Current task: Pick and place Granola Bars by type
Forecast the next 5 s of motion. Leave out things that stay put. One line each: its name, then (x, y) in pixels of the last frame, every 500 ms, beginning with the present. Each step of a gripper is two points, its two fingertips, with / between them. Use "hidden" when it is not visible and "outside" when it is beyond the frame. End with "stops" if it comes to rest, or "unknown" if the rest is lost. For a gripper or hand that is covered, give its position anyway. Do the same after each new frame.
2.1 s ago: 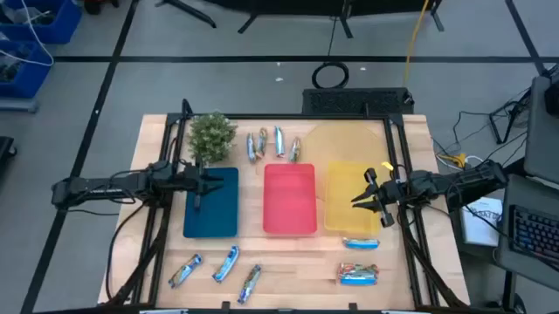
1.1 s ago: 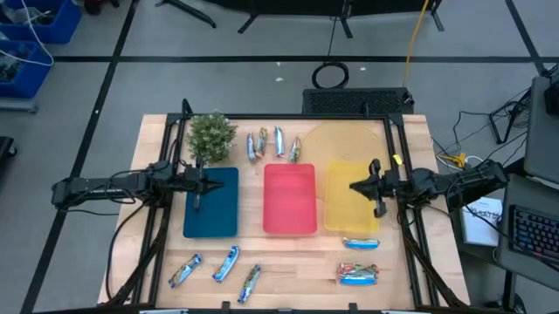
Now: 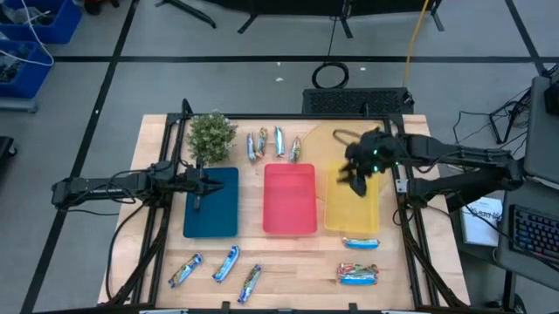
blue granola bar: (361, 243) (361, 243) (360, 244) (358, 245) (354, 246) (350, 246) (348, 225) (348, 190) stops
robot's right gripper: (337, 182)/(339, 174) (366, 245)/(370, 240) (375, 247)/(381, 243) (371, 250)/(376, 246) (373, 253)/(374, 253) (359, 263)/(359, 263) (351, 215)/(351, 215) (362, 188)/(362, 188) (347, 200)/(351, 194) (343, 250)/(342, 244) (366, 274)/(368, 269)

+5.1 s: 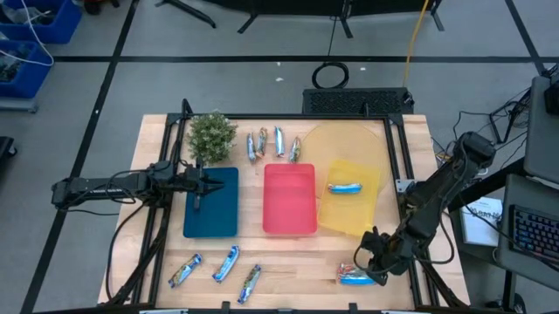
orange and silver granola bar: (358, 270) (361, 270) (363, 270) (358, 239) (353, 212) (346, 202) (341, 205) stops
blue granola bar: (357, 279) (357, 280) (356, 280) (354, 282) (352, 283) (352, 283) (352, 283) (352, 283) (352, 285) (351, 288) (349, 289)
robot's right gripper: (367, 273)/(369, 269) (369, 272)/(371, 267) (372, 271)/(374, 267) (364, 268)/(364, 268) (356, 207)/(356, 207) (356, 205)/(357, 202) (340, 236)/(339, 227) (355, 281)/(354, 272) (369, 285)/(370, 277) (367, 285)/(369, 279) (358, 280)/(359, 275)

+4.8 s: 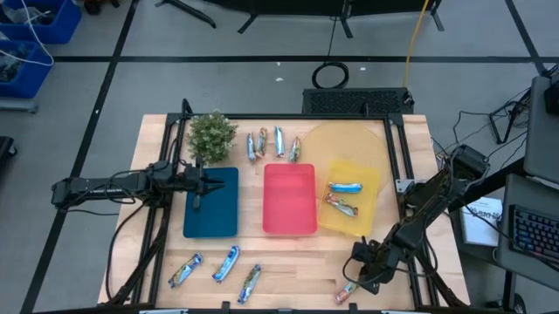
blue granola bar: (349, 290) (349, 289) (349, 289) (349, 289) (349, 289) (350, 288) (351, 287) (345, 276) (336, 261) (328, 248) (327, 247)
robot's right gripper: (359, 280)/(360, 276) (357, 286)/(358, 280) (360, 283)/(362, 275) (365, 285)/(368, 277) (362, 277)/(365, 269) (360, 280)/(363, 272) (363, 279)/(364, 276) (353, 273)/(353, 273) (341, 266)/(341, 266) (344, 246)/(344, 245) (333, 259)/(333, 248)

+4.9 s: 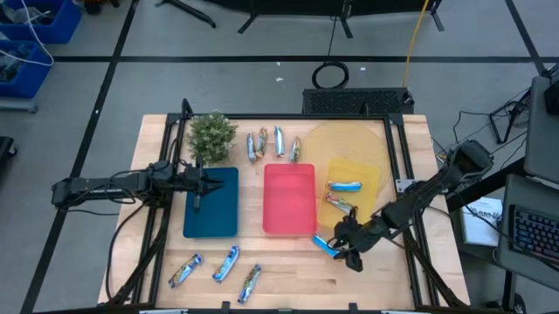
blue granola bar: (345, 186) (354, 189) (355, 213) (351, 225) stops
orange and silver granola bar: (341, 204) (347, 208) (345, 222) (339, 231) stops
blue granola bar: (327, 247) (329, 248) (333, 254) (329, 256) (337, 232) (352, 214) stops
yellow tray: (348, 195) (358, 195) (363, 198) (360, 207) stops
robot's left gripper: (225, 183)/(225, 187) (225, 183)/(225, 187) (225, 183)/(225, 187) (225, 183)/(225, 187) (225, 183)/(225, 187) (225, 183)/(225, 187) (225, 183)/(225, 187) (225, 179)/(225, 183) (225, 178)/(225, 182) (230, 160)/(231, 163) (257, 123)/(259, 126)
robot's right gripper: (334, 258)/(334, 248) (333, 260)/(334, 251) (337, 259)/(337, 256) (332, 263)/(332, 263) (340, 240)/(340, 240) (360, 216)/(361, 214) (358, 202)/(362, 197) (330, 176)/(331, 172) (346, 170)/(347, 166) (346, 177)/(346, 173) (346, 177)/(346, 174)

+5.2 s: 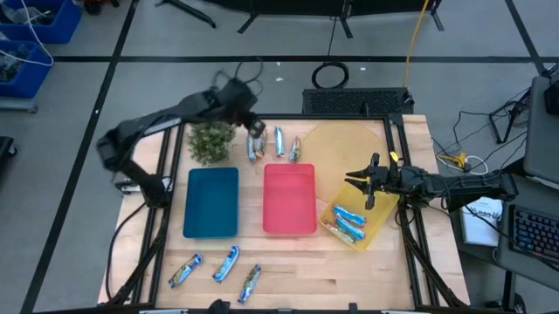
silver and blue granola bar: (261, 143) (261, 143) (261, 143) (261, 143) (261, 141) (262, 137) (263, 133) (271, 159) (280, 199) (286, 202) (286, 202)
robot's left gripper: (258, 117)/(260, 119) (262, 138)/(264, 140) (265, 140)/(268, 141) (261, 137)/(269, 142) (257, 136)/(266, 140) (255, 142)/(262, 146) (266, 137)/(267, 137) (280, 171)/(280, 172) (289, 202)/(289, 203) (287, 194)/(289, 203) (248, 149)/(251, 154)

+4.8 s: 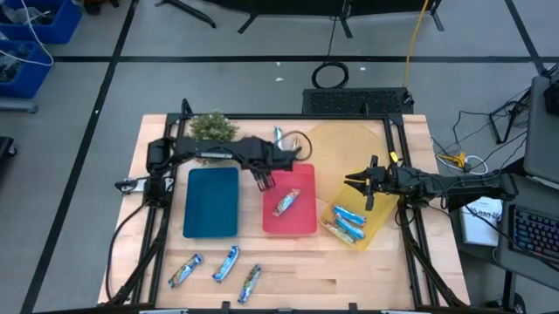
silver and blue granola bar: (243, 149) (243, 149) hidden hidden hidden hidden (256, 158) (256, 157) (256, 157) (254, 154) (266, 164)
small potted plant: (211, 138) (210, 138) (206, 139) (209, 140) (204, 138) (200, 137) stops
robot's left gripper: (256, 160)/(260, 169) (239, 148)/(239, 148) (240, 155)/(240, 155) (249, 162)/(249, 162) (254, 163)/(254, 163) (253, 160)/(253, 160) (261, 147)/(263, 148) (259, 141)/(268, 148) (256, 151)/(264, 158) (260, 150)/(261, 151) (280, 160)/(280, 161)

